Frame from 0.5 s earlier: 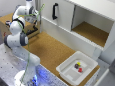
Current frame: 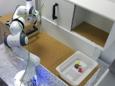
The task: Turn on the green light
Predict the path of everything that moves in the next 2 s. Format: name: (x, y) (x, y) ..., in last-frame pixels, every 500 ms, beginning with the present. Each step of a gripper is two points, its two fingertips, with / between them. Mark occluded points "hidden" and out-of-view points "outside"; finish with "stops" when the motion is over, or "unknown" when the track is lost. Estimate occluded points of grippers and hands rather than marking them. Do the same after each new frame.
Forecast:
gripper: (36, 22)/(31, 20) (36, 21)/(30, 19) (31, 18)/(24, 18) (23, 18)/(16, 19) (18, 19)/(11, 20)

